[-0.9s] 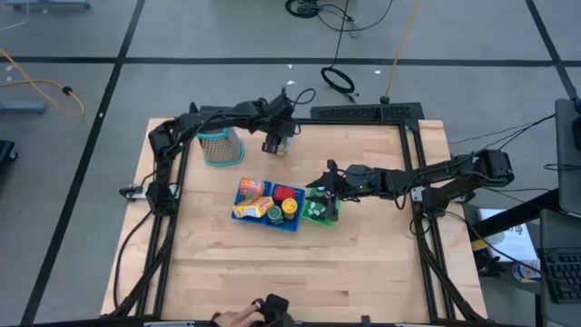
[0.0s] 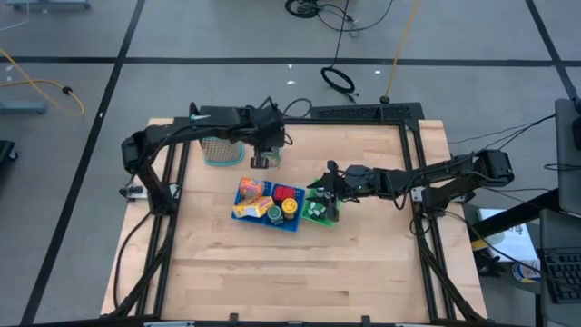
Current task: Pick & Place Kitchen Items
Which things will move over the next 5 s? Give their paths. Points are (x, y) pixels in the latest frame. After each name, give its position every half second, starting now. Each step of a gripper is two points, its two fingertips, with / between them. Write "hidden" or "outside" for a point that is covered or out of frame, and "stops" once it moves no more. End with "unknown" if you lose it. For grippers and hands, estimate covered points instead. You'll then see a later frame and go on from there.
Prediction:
green box: (271, 156) (261, 180) (258, 191) (256, 196) stops
orange box: (251, 188) (250, 192) (246, 203) (245, 211) (244, 214) (244, 216) (245, 213) (246, 211) stops
yellow box: (252, 208) (250, 212) (247, 219) (247, 226) (246, 231) (246, 232) (244, 228) stops
blue tray: (251, 202) (249, 206) (247, 209) stops
robot's left gripper: (272, 142)/(272, 143) (263, 165)/(263, 165) (259, 174)/(259, 174) (258, 182)/(258, 182) (258, 181)/(257, 183) (256, 181)/(256, 187) (253, 185)/(252, 193) (252, 192)/(252, 196) (264, 183)/(264, 186) (238, 180)/(239, 182) (233, 187)/(233, 189)
robot's right gripper: (306, 198)/(307, 188) (306, 198)/(307, 188) (306, 198)/(307, 188) (306, 198)/(307, 188) (306, 198)/(307, 188) (306, 198)/(307, 188) (306, 198)/(307, 188) (306, 198)/(307, 188) (319, 203)/(319, 192) (356, 198)/(355, 187) (363, 198)/(362, 188)

